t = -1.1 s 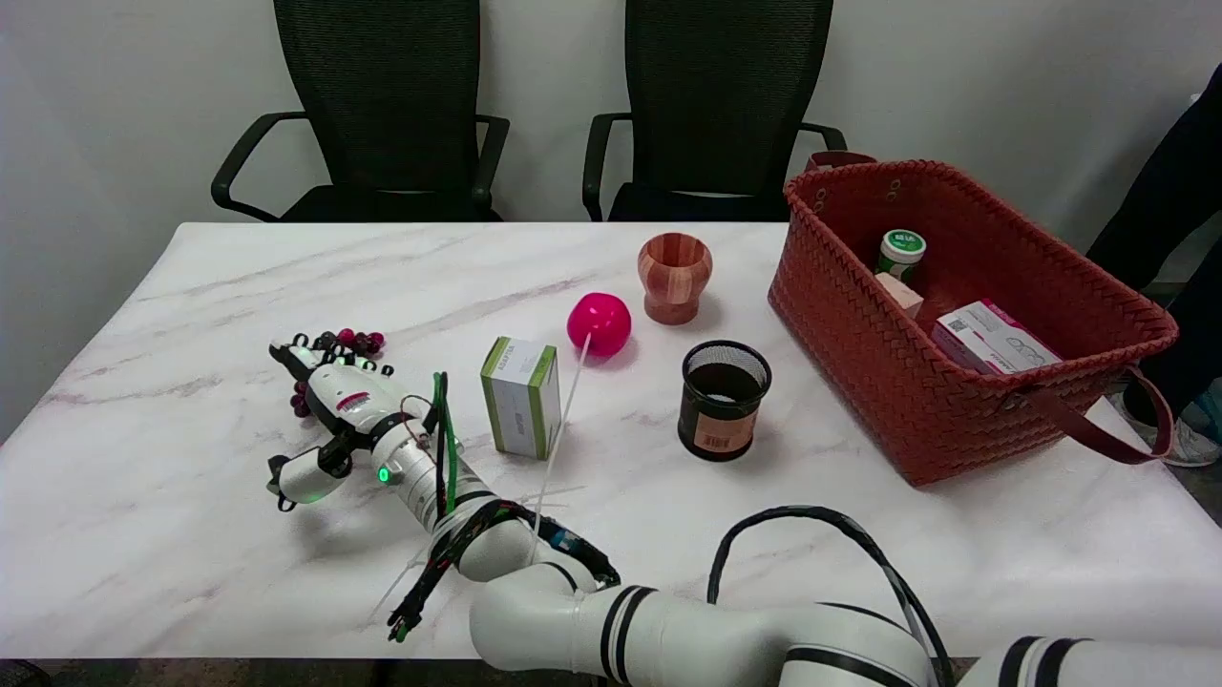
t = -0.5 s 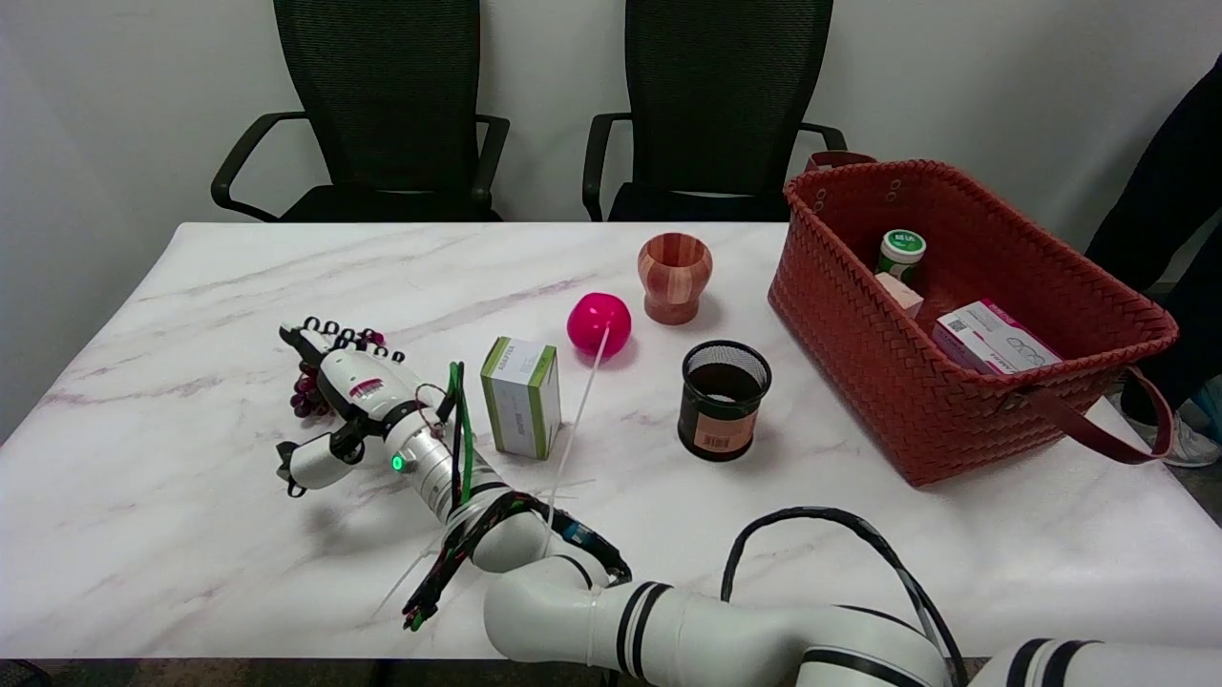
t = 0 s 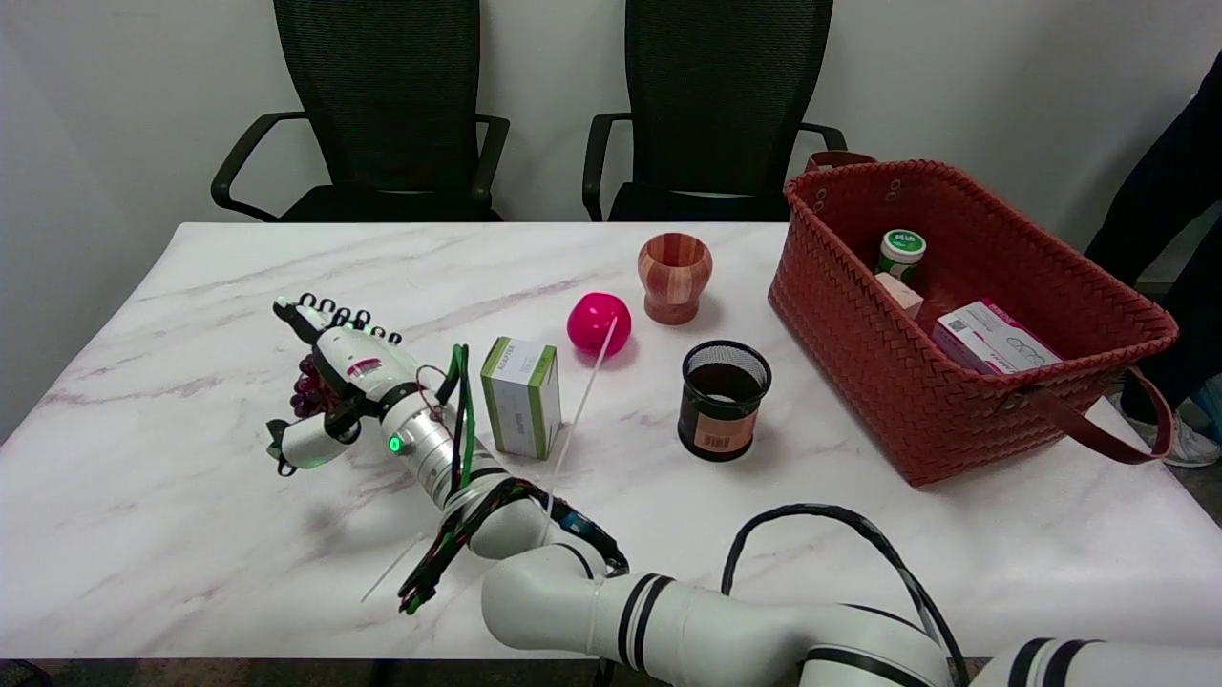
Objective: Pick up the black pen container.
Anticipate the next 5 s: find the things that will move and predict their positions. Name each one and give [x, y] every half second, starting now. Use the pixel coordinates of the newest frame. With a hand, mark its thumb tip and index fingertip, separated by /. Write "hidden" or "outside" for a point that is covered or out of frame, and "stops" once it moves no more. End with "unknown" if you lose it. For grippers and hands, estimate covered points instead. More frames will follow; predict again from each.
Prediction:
five-fingered robot hand: [271, 424]/[277, 302] [265, 370]/[283, 248] [305, 319]/[342, 192] [367, 273]/[425, 147] [461, 253]/[547, 134] [527, 268]/[648, 148] [560, 293]/[713, 169] [579, 333]/[758, 209] [621, 358]/[800, 247] [654, 375]/[830, 281] [668, 382]/[833, 303]

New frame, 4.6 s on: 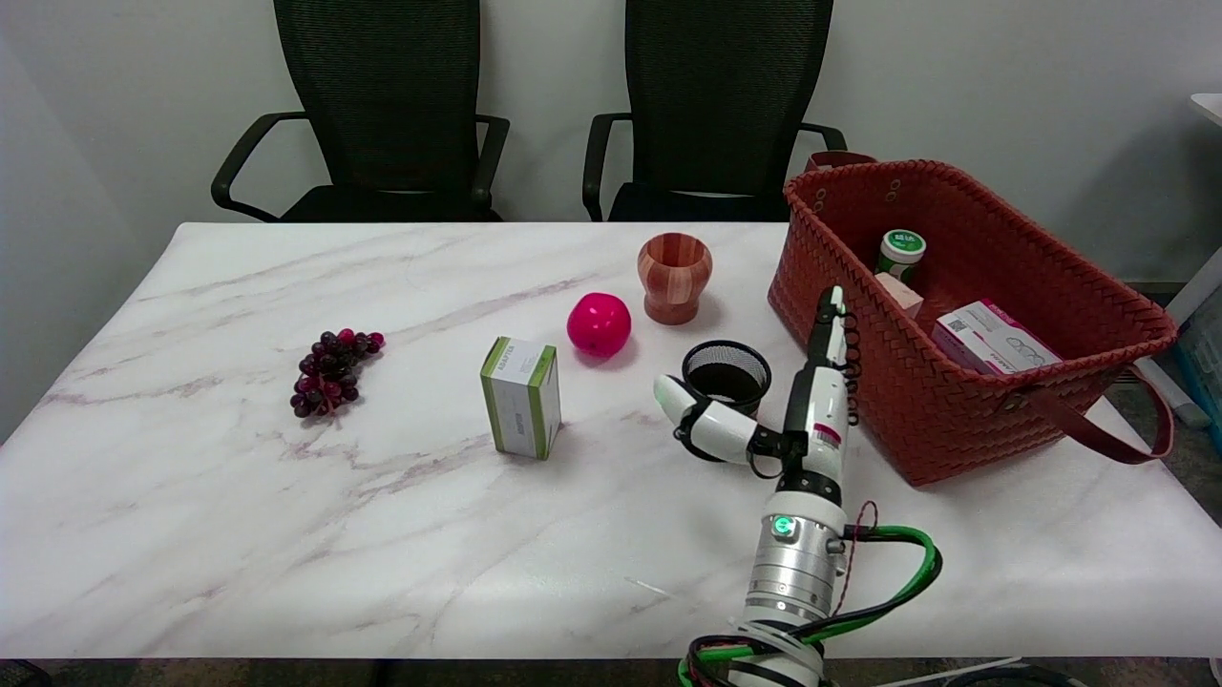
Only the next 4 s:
five-fingered robot hand: [661, 378]/[836, 288] [669, 383]/[832, 306] [678, 388]/[828, 325] [680, 390]/[817, 335] [671, 388]/[798, 333] [662, 386]/[779, 331] [656, 383]/[761, 335] [652, 380]/[745, 344] [649, 378]/[735, 349]

